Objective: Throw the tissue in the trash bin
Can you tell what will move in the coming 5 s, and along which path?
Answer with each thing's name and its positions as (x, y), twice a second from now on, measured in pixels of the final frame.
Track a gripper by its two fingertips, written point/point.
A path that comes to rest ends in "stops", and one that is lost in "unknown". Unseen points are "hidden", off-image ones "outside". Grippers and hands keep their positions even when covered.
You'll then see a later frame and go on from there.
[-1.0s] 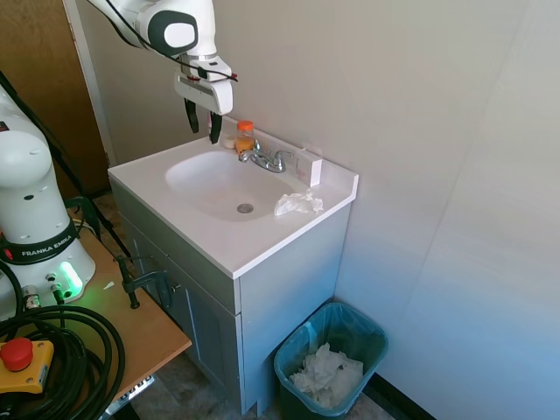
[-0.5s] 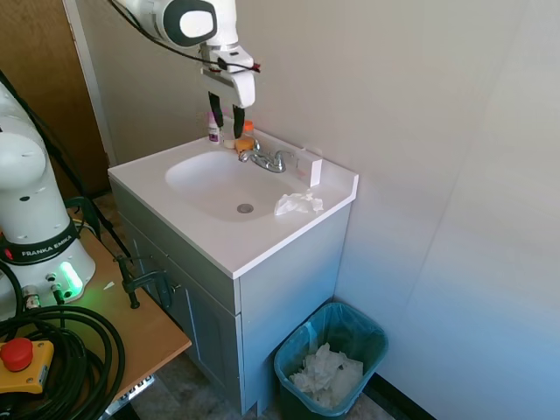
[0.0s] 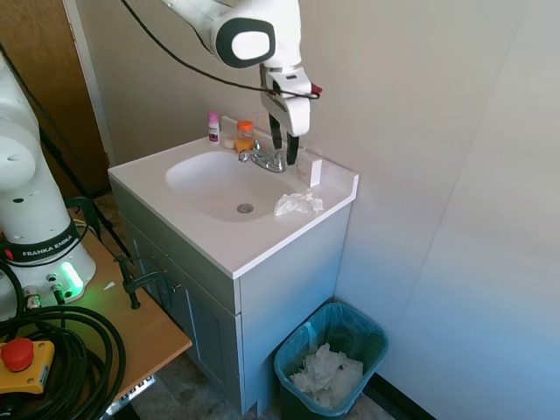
crumpled white tissue: (297, 204) (297, 204) (297, 204) (298, 204) (299, 203) (293, 195) (291, 179) (321, 163) (354, 236) (357, 254) (357, 254)
black two-finger robot gripper: (278, 149)/(291, 165) (285, 168)/(297, 183) (291, 187)/(304, 202) (294, 196)/(306, 211) (296, 199)/(304, 210) (291, 193)/(295, 200) (290, 176)/(292, 182) (320, 160)/(323, 166) (353, 232)/(354, 239) (357, 251)/(359, 258) (357, 249)/(359, 258)

